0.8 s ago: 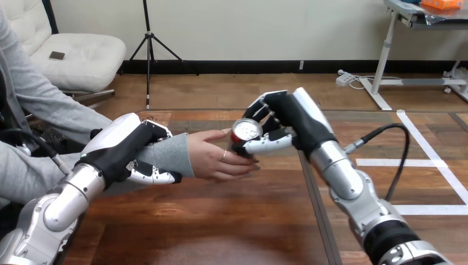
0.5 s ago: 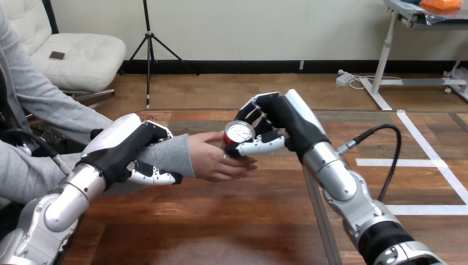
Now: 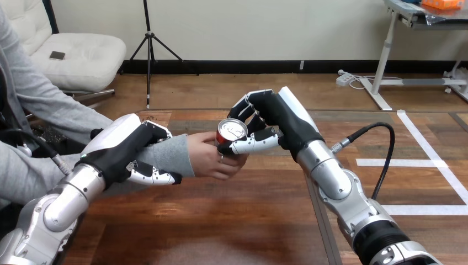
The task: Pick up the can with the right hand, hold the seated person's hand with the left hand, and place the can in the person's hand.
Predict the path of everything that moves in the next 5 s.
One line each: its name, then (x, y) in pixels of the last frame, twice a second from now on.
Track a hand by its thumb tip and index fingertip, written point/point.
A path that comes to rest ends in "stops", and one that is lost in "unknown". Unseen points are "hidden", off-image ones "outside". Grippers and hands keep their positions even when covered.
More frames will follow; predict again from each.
red and silver can: (232, 139) (231, 135) (230, 131) (228, 128) (227, 124) (227, 122) (228, 127) (225, 135) (213, 147) (197, 160) (180, 172)
left robot hand: (181, 179)/(169, 138) (180, 179)/(168, 138) (179, 178)/(167, 137) (181, 176)/(170, 134) (182, 174)/(172, 132) (186, 170)/(178, 128) (197, 151)/(188, 112) (199, 145)/(187, 104) (190, 151)/(179, 111) (177, 158)/(167, 123) (164, 171)/(163, 143)
right robot hand: (219, 149)/(230, 117) (218, 146)/(227, 113) (216, 141)/(226, 109) (216, 137)/(225, 104) (215, 132)/(223, 99) (213, 123)/(221, 92) (211, 103)/(216, 81) (226, 90)/(224, 76) (250, 96)/(242, 86) (277, 111)/(262, 103) (310, 141)/(279, 131)
human hand on the right: (222, 134)/(248, 154) (220, 131)/(246, 151) (219, 127)/(245, 147) (217, 125)/(246, 143) (216, 123)/(247, 140) (216, 122)/(247, 136) (216, 125)/(246, 138) (213, 132)/(242, 148) (200, 146)/(232, 161) (181, 163)/(217, 173) (163, 176)/(200, 184)

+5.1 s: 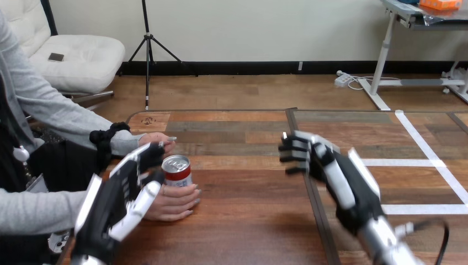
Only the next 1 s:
left robot hand: (162, 173)/(162, 147) (150, 190)/(159, 166) (147, 189)/(157, 166)
right robot hand: (317, 147)/(282, 138) (328, 179)/(283, 170) (342, 174)/(295, 162)

